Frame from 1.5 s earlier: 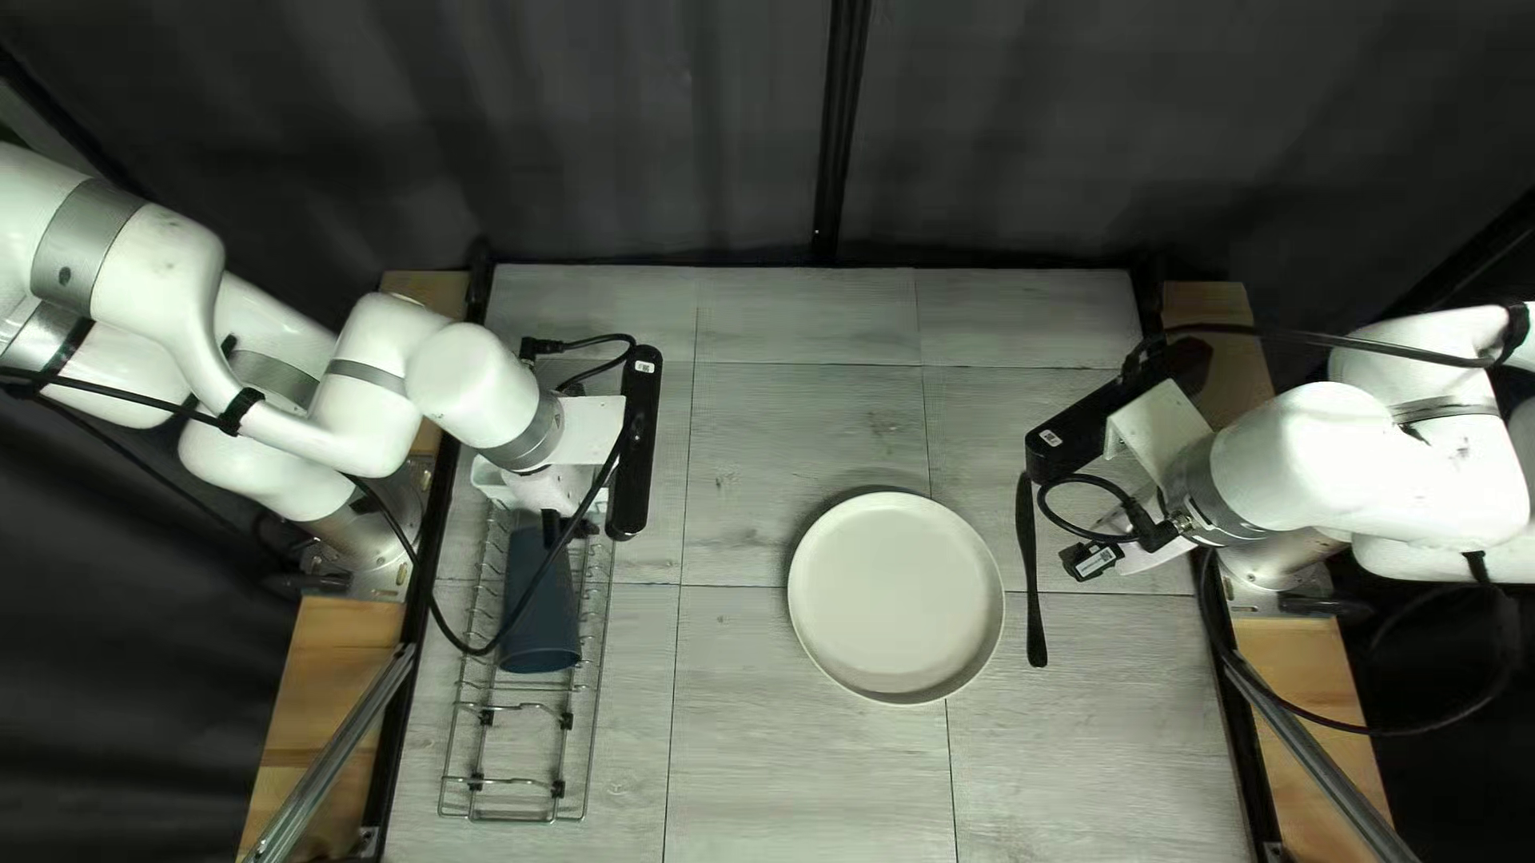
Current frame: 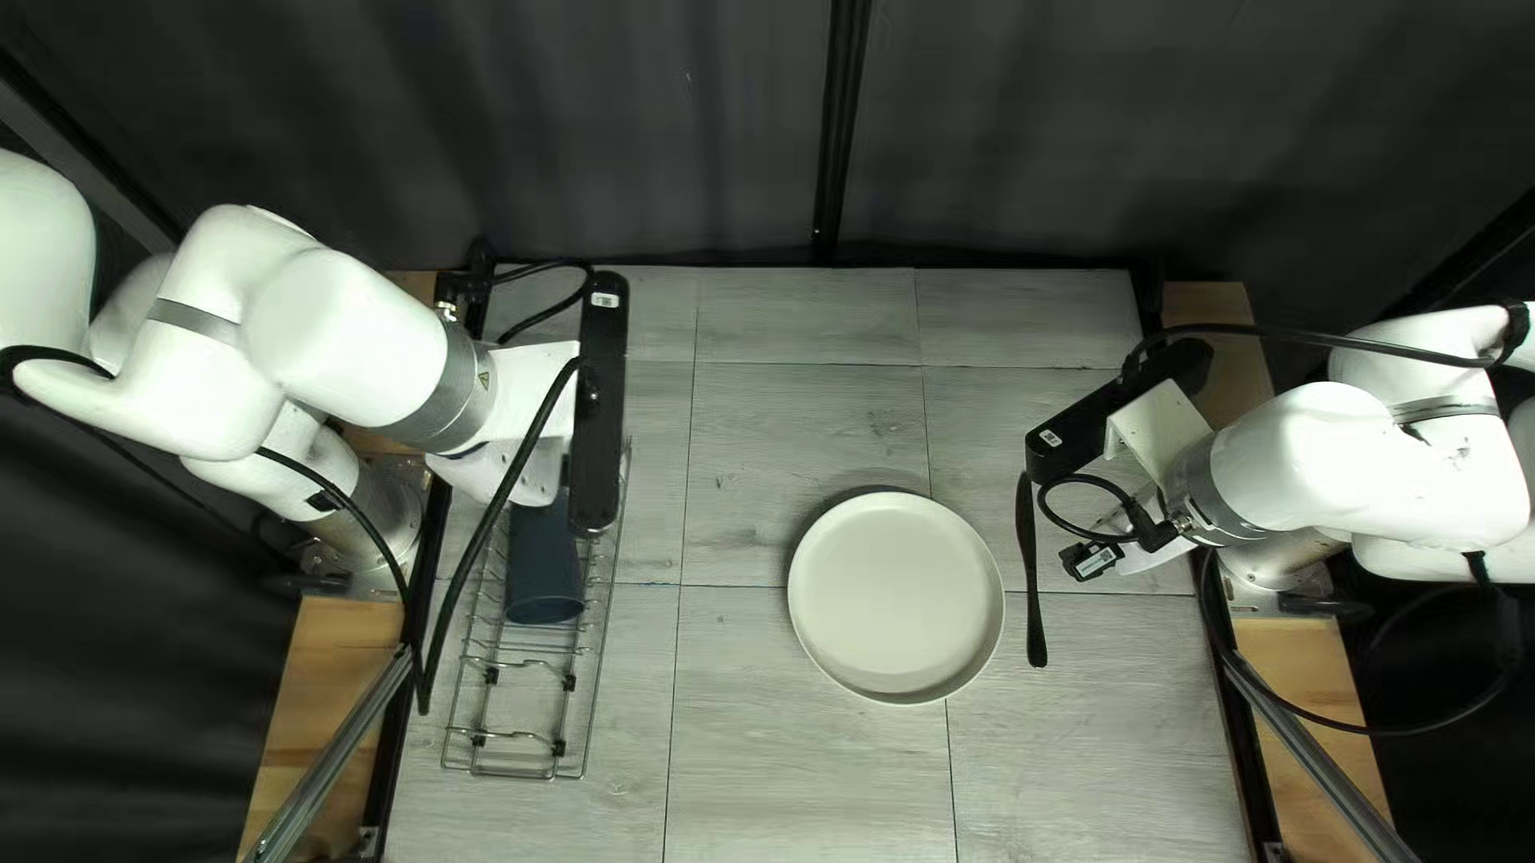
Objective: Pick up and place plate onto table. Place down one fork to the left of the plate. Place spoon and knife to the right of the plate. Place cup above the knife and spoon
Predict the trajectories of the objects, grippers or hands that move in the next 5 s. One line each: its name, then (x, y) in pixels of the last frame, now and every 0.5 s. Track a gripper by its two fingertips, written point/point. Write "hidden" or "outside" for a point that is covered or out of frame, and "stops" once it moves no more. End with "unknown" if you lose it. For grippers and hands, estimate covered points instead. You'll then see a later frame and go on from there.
black spoon: hidden hidden hidden (823, 559) hidden (890, 607) (895, 604) stops
robot's left gripper: (571, 471)/(571, 471) (634, 483)/(634, 483) (763, 520)/(763, 520) (848, 593)/(848, 593) (877, 620)/(877, 620) (898, 595)/(840, 658) (861, 566)/(801, 634) (762, 443)/(711, 528) (662, 348)/(622, 439) (617, 314)/(578, 407) (617, 314)/(578, 407)
robot's right gripper: (1075, 558)/(1149, 508) (1075, 558)/(1149, 508) (1075, 558)/(1149, 508) (1075, 558)/(1149, 508) (1075, 558)/(1149, 508) (1075, 558)/(1149, 508) (1075, 558)/(1149, 508) (1075, 558)/(1149, 508) (1075, 558)/(1149, 508) (1063, 584)/(1118, 516) (1054, 625)/(1075, 538)

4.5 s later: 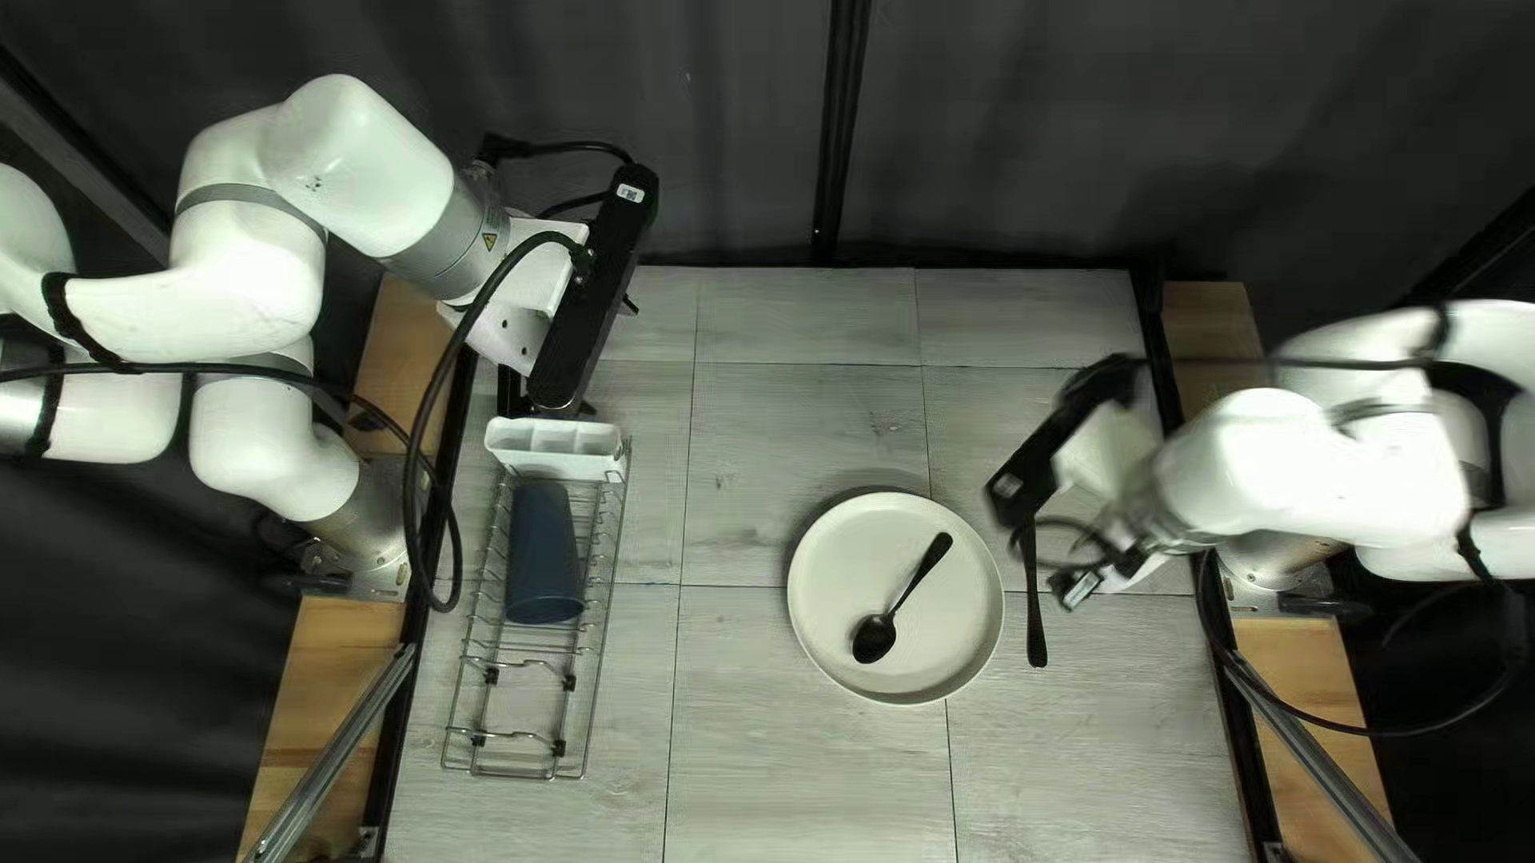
robot's right gripper: (1064, 581)/(1121, 515) (1054, 624)/(1076, 538) (1008, 627)/(973, 544) (968, 632)/(912, 568) (939, 630)/(886, 578) (904, 603)/(904, 603) (936, 627)/(877, 571) (900, 603)/(900, 603) (902, 601)/(902, 601) (954, 631)/(896, 569) (924, 625)/(887, 583)

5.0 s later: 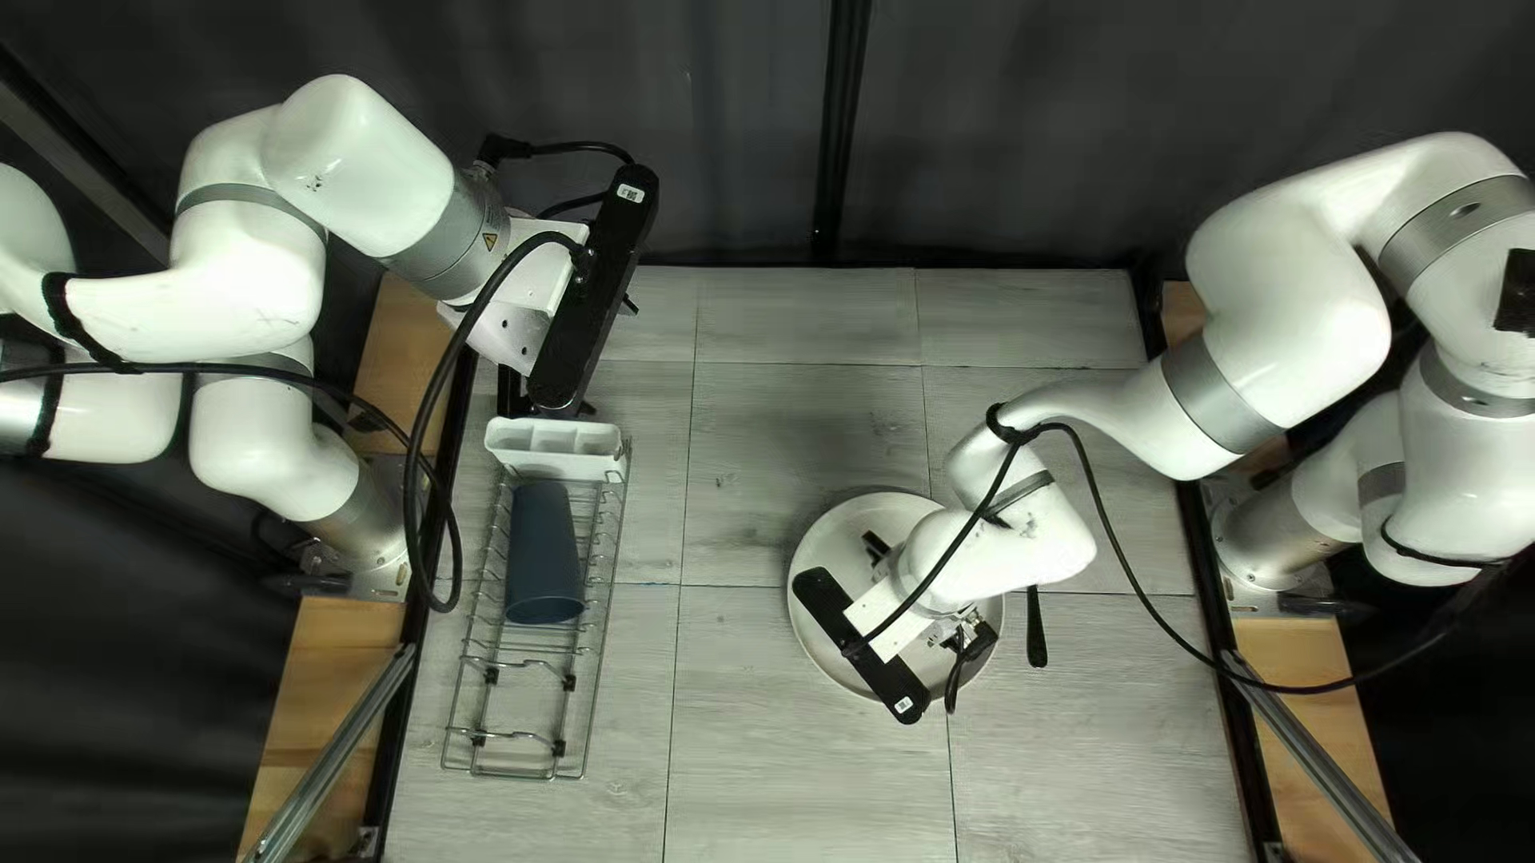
black spoon: (902, 599) (902, 599) hidden hidden (998, 575) (1009, 575) (1039, 568) (1063, 574) stops
robot's right gripper: (923, 624)/(890, 585) (914, 605)/(914, 605) (942, 593)/(942, 593) (962, 575)/(962, 575) (989, 565)/(989, 565) (995, 568)/(995, 568) (1033, 549)/(1033, 549) (1069, 571)/(1069, 571) (1076, 564)/(1076, 564) (1078, 569)/(1078, 569) (1043, 564)/(1123, 560)

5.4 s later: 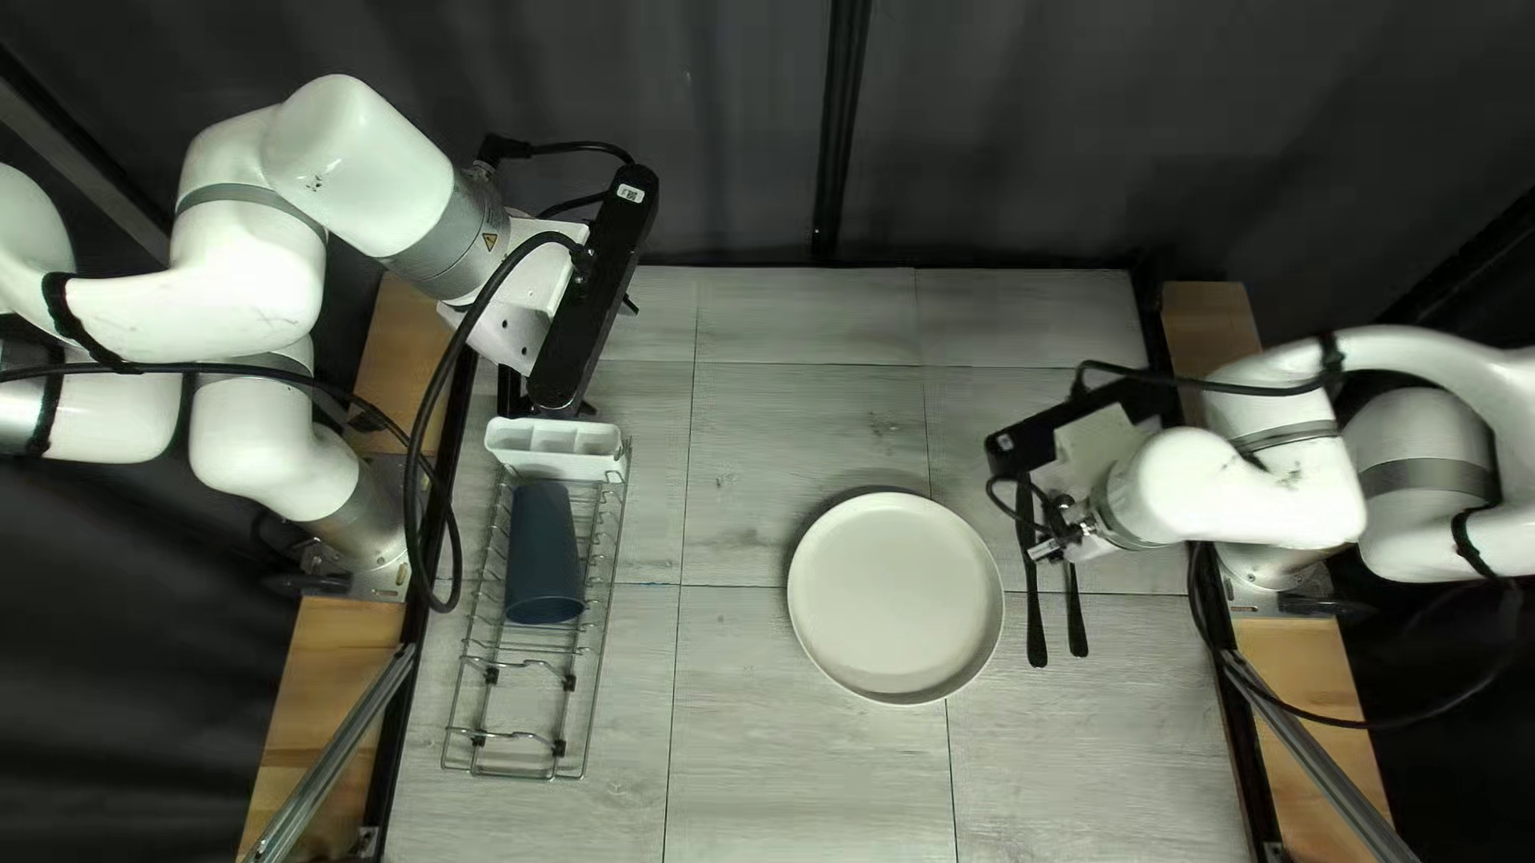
robot's left gripper: (617, 314)/(578, 407) (617, 314)/(578, 407) (617, 314)/(578, 407) (617, 314)/(578, 407) (617, 314)/(578, 407) (668, 384)/(606, 452) (665, 395)/(605, 458) (659, 413)/(607, 477) (654, 419)/(602, 481) (646, 424)/(599, 487) (635, 452)/(627, 465)
robot's right gripper: (1048, 543)/(1127, 510) (1048, 545)/(1107, 486) (1079, 482)/(1090, 398) (1089, 460)/(1094, 375) stops

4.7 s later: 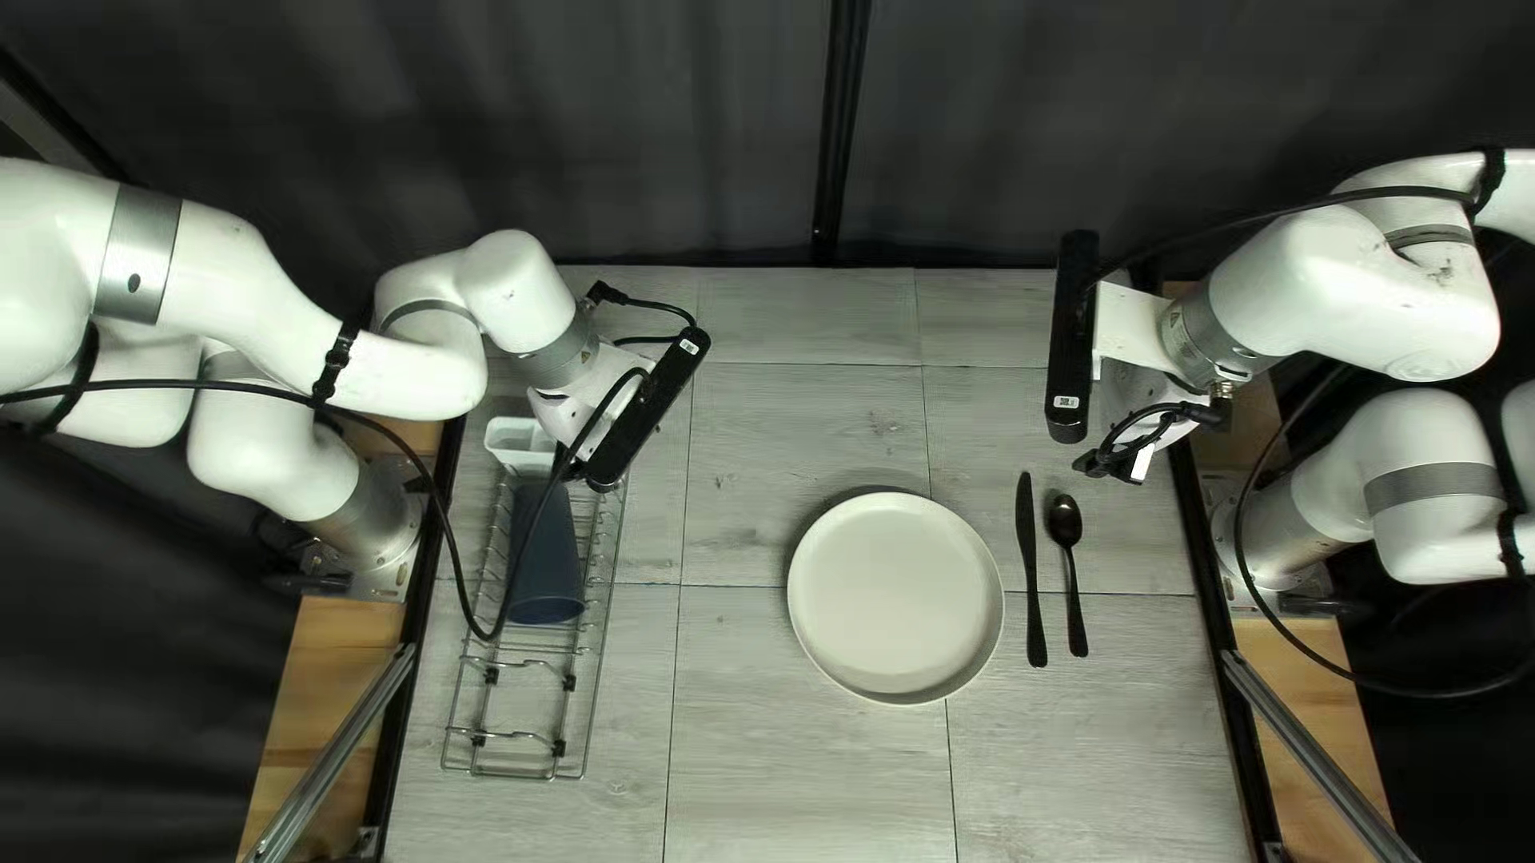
silver fork: hidden hidden hidden (594, 448) (630, 479) (667, 511) (693, 539) (704, 563) (715, 587) (722, 602) (722, 602)
robot's left gripper: (632, 452)/(623, 464) (631, 453)/(623, 466) (629, 426)/(619, 440) (671, 384)/(667, 399) (685, 414)/(688, 428) (700, 436)/(710, 445) (709, 462)/(725, 464) (725, 490)/(743, 491) (726, 520)/(743, 521) (719, 536)/(735, 536) (721, 538)/(736, 538)

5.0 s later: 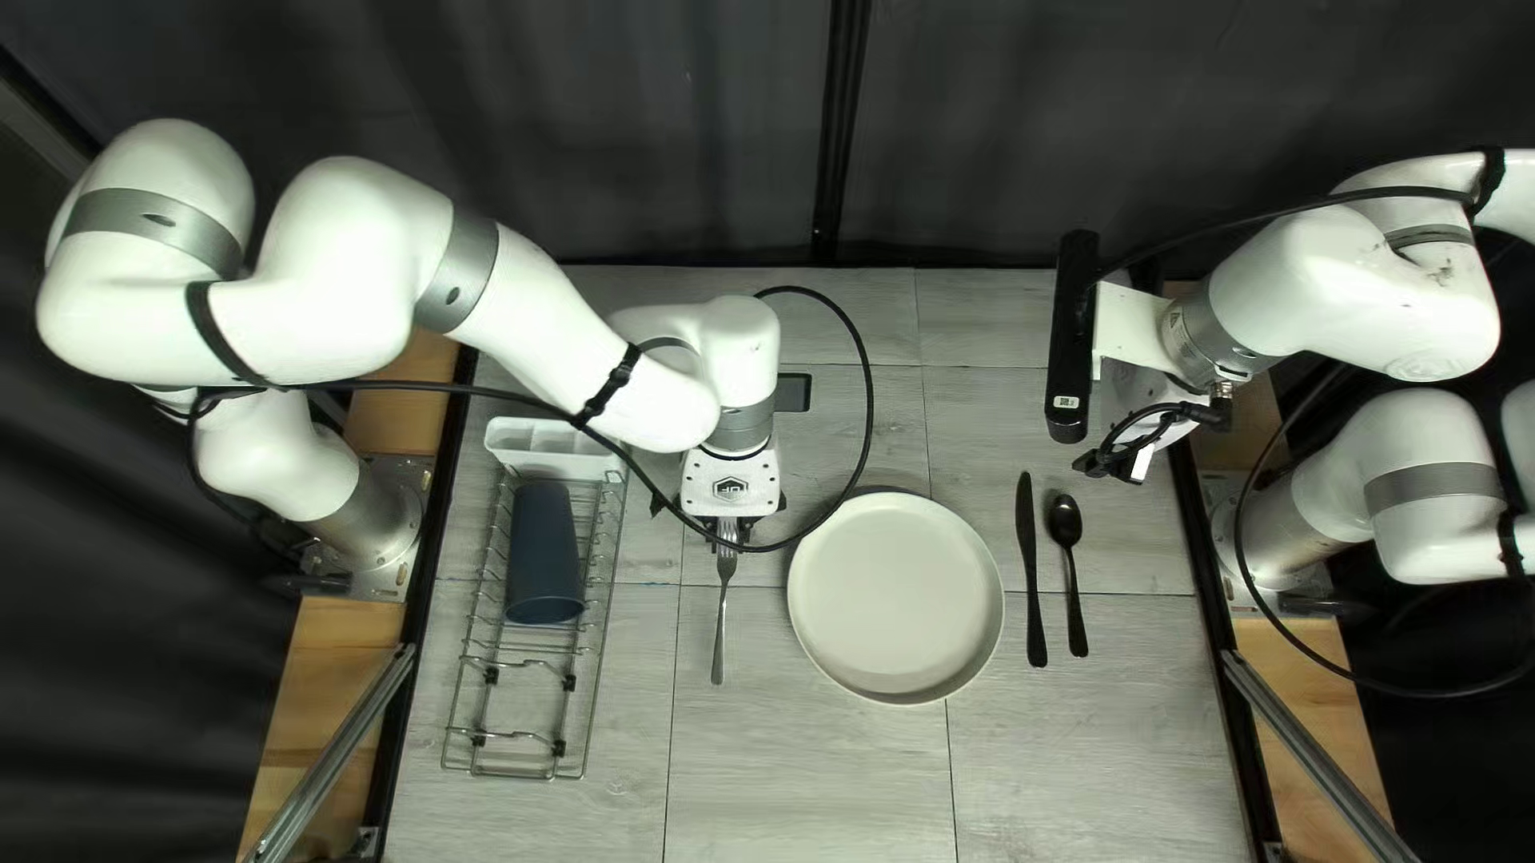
robot's left gripper: (720, 538)/(736, 538) (716, 530)/(731, 530) (682, 518)/(758, 518) (678, 473)/(757, 468) (662, 452)/(745, 446) (609, 456)/(693, 481) (570, 458)/(634, 513) (552, 459)/(614, 517) (505, 491)/(588, 530) (497, 506)/(583, 523) (502, 526)/(583, 532)

